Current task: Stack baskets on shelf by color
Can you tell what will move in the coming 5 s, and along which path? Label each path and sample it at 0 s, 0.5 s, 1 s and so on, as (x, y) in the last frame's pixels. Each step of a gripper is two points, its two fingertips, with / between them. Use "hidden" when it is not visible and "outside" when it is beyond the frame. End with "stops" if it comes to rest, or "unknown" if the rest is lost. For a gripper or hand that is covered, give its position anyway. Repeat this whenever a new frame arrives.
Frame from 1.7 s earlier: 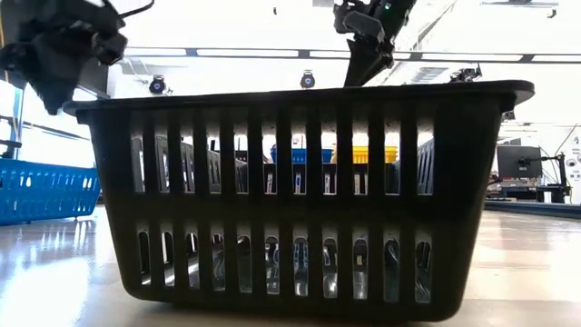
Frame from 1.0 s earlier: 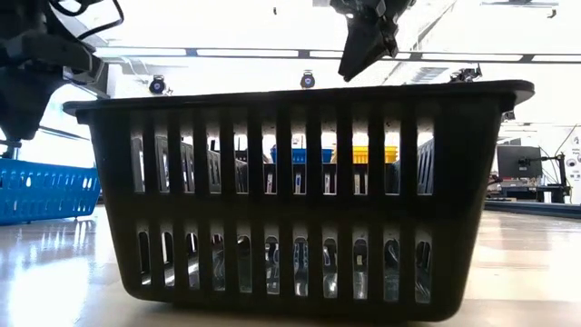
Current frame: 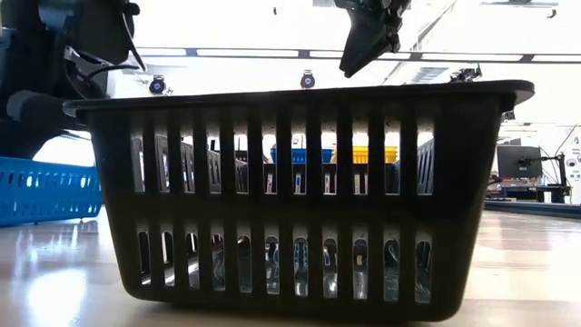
blue plastic basket: (37, 191) (39, 191) (74, 166) (132, 124) (189, 99) (219, 88) (231, 86) (243, 85) (254, 85) (267, 84) (280, 80)
robot's left gripper: outside/(4, 182) (3, 184)/(11, 190) (38, 176)/(38, 177) (140, 120)/(140, 120) (191, 87)/(191, 87) (192, 88)/(193, 88) (195, 97)/(195, 97) (205, 94)/(205, 93) (218, 82)/(219, 82) (219, 84)/(226, 80) (217, 79)/(229, 71)
robot's right gripper: (341, 70)/(345, 74) (337, 60)/(340, 66) (327, 28)/(329, 39) (312, 1)/(313, 13) outside/(304, 5) outside (258, 8)/(252, 12) (252, 70)/(248, 69) (266, 90)/(264, 89) (265, 90)/(265, 90) (271, 92)/(271, 92)

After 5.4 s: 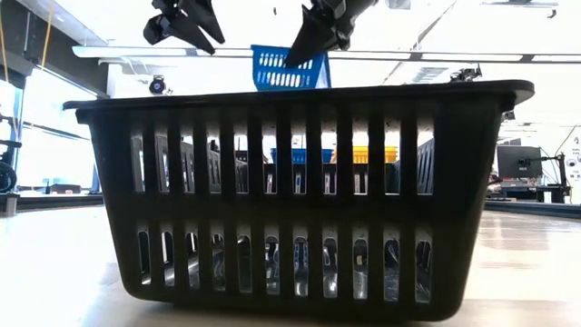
blue plastic basket: (290, 76) (305, 77) (305, 134) (303, 143) (301, 153) (299, 163) (299, 163) (299, 163) (299, 163) (299, 163) hidden
black plastic basket: (298, 198) (298, 198) (298, 198) (298, 198) (298, 198) (298, 198) (298, 198) (298, 198) (298, 198) (298, 198) (281, 193)
robot's left gripper: (216, 54)/(223, 45) (213, 41)/(219, 31) (213, 41)/(219, 31) (213, 42)/(219, 31) (213, 42)/(219, 31) (211, 39)/(219, 27) (205, 37)/(213, 20) (186, 60)/(197, 42) (187, 74)/(203, 50) (150, 108)/(172, 79) (200, 140)/(227, 115)
robot's right gripper: (287, 66)/(287, 66) (303, 74)/(303, 74) (303, 112)/(303, 112) (299, 131)/(299, 131) (300, 137)/(300, 137) (297, 121)/(298, 121) (310, 90)/(312, 92) (327, 89)/(329, 90) (342, 85)/(343, 87) (345, 77)/(346, 80) (343, 74)/(343, 78)

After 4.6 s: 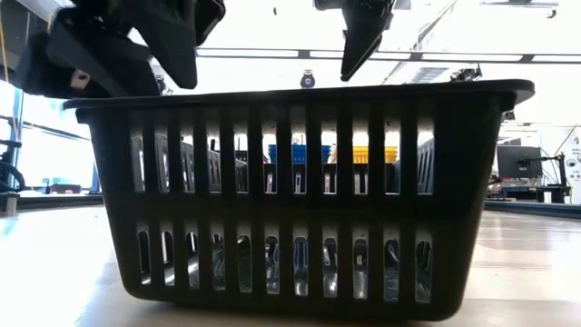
black plastic basket: (298, 198) (277, 192) (257, 185) (246, 173) (275, 142) (295, 108) (303, 72) (309, 71) (305, 78) (296, 81) (242, 58)
robot's left gripper: (162, 118)/(186, 88) (204, 147)/(231, 123) (212, 190)/(239, 170) (255, 178)/(256, 177) (270, 140)/(271, 139) (273, 93)/(274, 93) (273, 71)/(274, 70) (274, 65)/(275, 64) (264, 78)/(274, 68) (251, 61)/(260, 49) (223, 17)/(228, 3)
robot's right gripper: (344, 75)/(344, 79) (343, 73)/(344, 77) (344, 74)/(345, 78) (355, 56)/(353, 63) (362, 16)/(356, 28) outside/(333, 7) (322, 39)/(317, 45) (325, 72)/(324, 73) (318, 69)/(318, 69) (306, 65)/(306, 65) (244, 44)/(244, 44)

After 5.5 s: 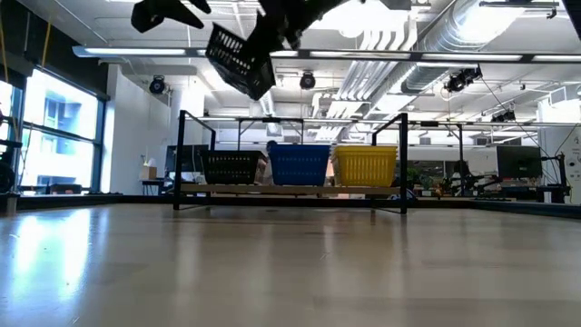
black plastic basket: (241, 63) (231, 107) (235, 123) (239, 131) (237, 141) (232, 160) stops
robot's left gripper: (205, 26)/(210, 14) (200, 37)/(207, 28) (199, 38)/(207, 29) (199, 38)/(207, 29) (199, 38)/(207, 29) (199, 38)/(207, 29) (183, 39)/(189, 28) (183, 35)/(181, 17) (152, 36)/(142, 15) (134, 55)/(121, 36) (134, 56)/(121, 40)
robot's right gripper: (239, 53)/(239, 53) (232, 101)/(232, 101) (236, 125)/(236, 125) (241, 130)/(241, 130) (241, 130)/(242, 129) (237, 125)/(240, 124) (252, 73)/(256, 76) (265, 1)/(268, 6) outside outside outside

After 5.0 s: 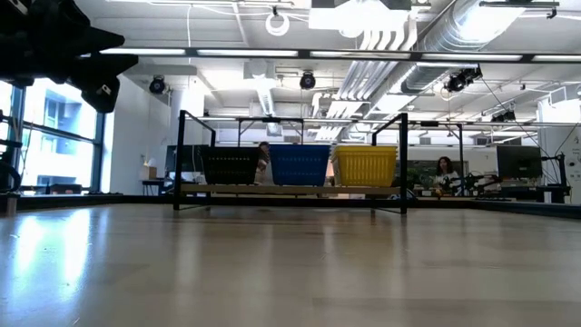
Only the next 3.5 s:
robot's right gripper: outside outside (466, 50)/(462, 57) (468, 87)/(463, 93) (463, 90)/(460, 96) stops

